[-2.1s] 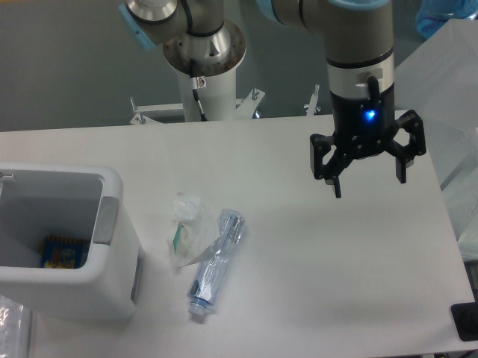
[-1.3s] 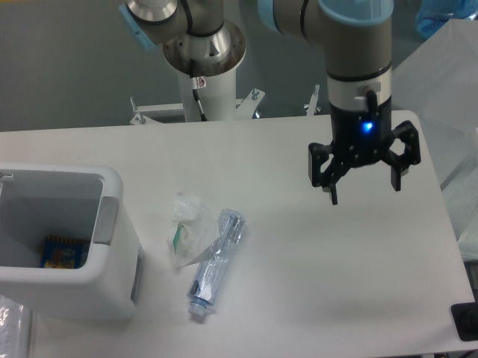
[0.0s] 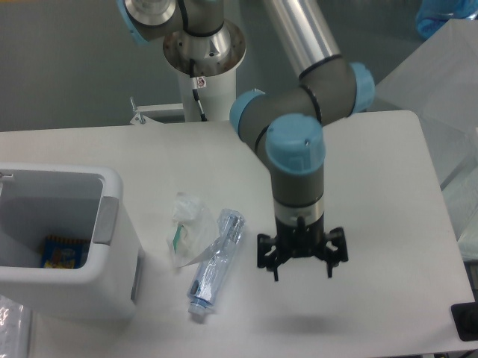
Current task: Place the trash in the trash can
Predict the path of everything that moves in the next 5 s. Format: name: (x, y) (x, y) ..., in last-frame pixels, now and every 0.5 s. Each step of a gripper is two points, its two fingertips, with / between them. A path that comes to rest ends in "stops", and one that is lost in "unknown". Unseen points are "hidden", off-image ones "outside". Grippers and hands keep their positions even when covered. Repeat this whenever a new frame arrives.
clear plastic bottle: (217, 262) (217, 262) (217, 262) (217, 262) (217, 262) (217, 262) (217, 262) (215, 261) (214, 260) (248, 259) (304, 259)
white plastic wrapper with green mark: (191, 230) (191, 230) (191, 230) (191, 230) hidden hidden hidden hidden hidden (199, 235) (208, 234)
gripper: (327, 273)/(278, 276) (280, 316)/(233, 312) (241, 319)/(197, 312) (227, 319)/(185, 310) (221, 316)/(179, 307) (219, 316)/(178, 307) (215, 316)/(183, 309) (211, 313)/(190, 308) (208, 312)/(193, 309) (245, 311)/(231, 309) (331, 311)/(313, 313)

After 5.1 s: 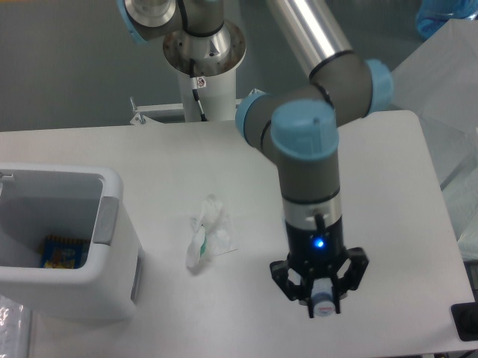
clear plastic bottle: (311, 259) (264, 243) (218, 227) (168, 210) (107, 205) (49, 216) (40, 222) (47, 233) (58, 254) stops
gripper: (335, 311)/(317, 314) (350, 292)/(331, 299) (271, 260)/(248, 266) (182, 242)/(155, 246) (98, 226)/(68, 227) (5, 253)/outside outside (20, 266)/outside (181, 229)/(118, 237) (305, 214)/(261, 223) (284, 202)/(247, 195)

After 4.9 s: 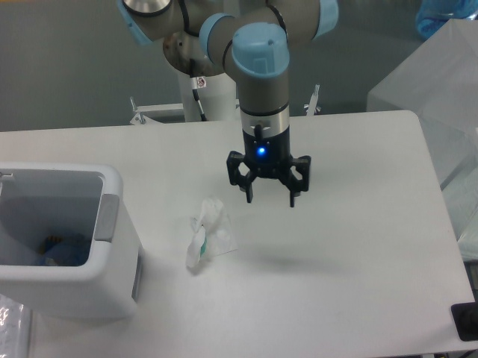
white plastic wrapper with green mark: (209, 234) (209, 234) (209, 234) (209, 234) (212, 240) (227, 253) (232, 257) (185, 229) (93, 199) (39, 205) (23, 207)
gripper: (291, 203)/(253, 199) (249, 203)/(217, 190) (232, 209)/(203, 194) (228, 216)/(200, 201) (216, 211)/(216, 211) (243, 220)/(243, 220) (258, 224)/(258, 224) (203, 162)/(203, 162) (120, 151)/(120, 151) (55, 161)/(55, 161) (38, 168)/(38, 168)

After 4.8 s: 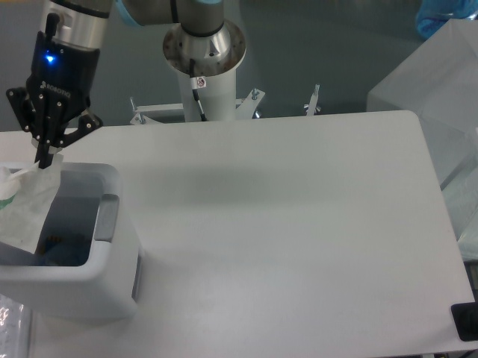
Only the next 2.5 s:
white plastic wrapper with green mark: (24, 207) (21, 208) (23, 212) (43, 224) (49, 227) (49, 227)
gripper: (40, 166)/(40, 166) (37, 171)/(37, 171) (41, 177)/(38, 175) (68, 177)/(17, 153) (186, 178)/(125, 166) (309, 185)/(251, 185)

